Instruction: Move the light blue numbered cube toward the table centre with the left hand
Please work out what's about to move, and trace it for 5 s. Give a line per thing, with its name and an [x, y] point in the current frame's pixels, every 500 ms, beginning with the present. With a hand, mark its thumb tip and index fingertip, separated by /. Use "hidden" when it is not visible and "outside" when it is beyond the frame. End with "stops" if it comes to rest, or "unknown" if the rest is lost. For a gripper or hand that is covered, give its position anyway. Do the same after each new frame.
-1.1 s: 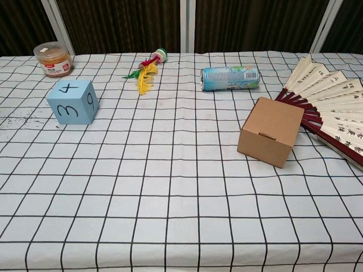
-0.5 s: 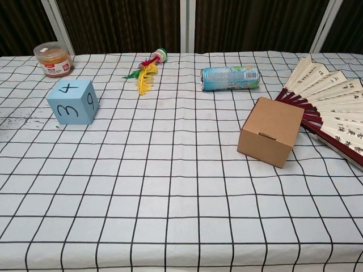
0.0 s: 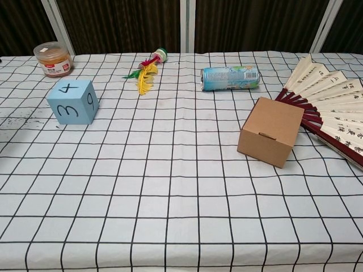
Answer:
light blue numbered cube: [73, 102] [73, 102] [73, 102] [81, 102] [94, 105] [105, 112] [114, 117] [123, 117] [121, 124] [120, 128] [120, 128]
left robot hand: outside [16, 82]/[46, 80] [26, 90]/[51, 90] [45, 86]/[66, 85] [67, 85]/[87, 84] [91, 89]/[111, 89] [105, 96]/[132, 100] [116, 96]/[142, 104] [114, 109]/[141, 118] [111, 110]/[140, 121] [111, 100]/[142, 112]

